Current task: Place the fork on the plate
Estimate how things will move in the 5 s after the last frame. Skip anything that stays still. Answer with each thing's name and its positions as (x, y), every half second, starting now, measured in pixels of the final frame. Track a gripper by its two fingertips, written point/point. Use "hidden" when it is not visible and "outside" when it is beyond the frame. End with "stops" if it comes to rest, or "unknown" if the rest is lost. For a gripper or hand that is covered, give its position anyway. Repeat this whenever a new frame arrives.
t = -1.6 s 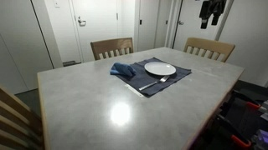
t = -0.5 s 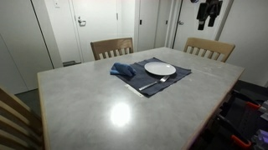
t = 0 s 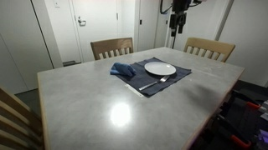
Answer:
gripper: (180, 33)/(174, 36) (167, 39)/(162, 41) (166, 38)/(164, 42) (167, 38)/(170, 43) (163, 39)/(167, 44) (151, 41)/(159, 47) (147, 49)/(158, 56) (148, 51)/(159, 57) (149, 55)/(163, 61) (148, 57)/(163, 63) (147, 60)/(163, 65)

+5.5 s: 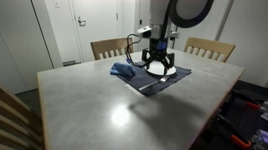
silver fork: (155, 83) (155, 83) (155, 83) (155, 83) (154, 81) (155, 82) (155, 82) (155, 83) (156, 83) (157, 81) (156, 75)
gripper: (148, 69)/(164, 74) (150, 74)/(166, 79) (149, 77)/(163, 83) (151, 80)/(162, 85) (154, 81)/(157, 83) (155, 81)/(156, 82) (153, 81)/(161, 85) (152, 80)/(162, 85) (155, 82)/(159, 84) (157, 80)/(158, 80) (157, 74)/(158, 75)

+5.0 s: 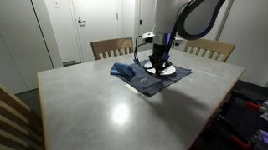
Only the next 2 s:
silver fork: (156, 75) (155, 71) (154, 68) stops
gripper: (157, 74)/(158, 75) (157, 67)/(158, 68) (155, 68)/(156, 68) (151, 68)/(152, 68) (153, 69)/(153, 69)

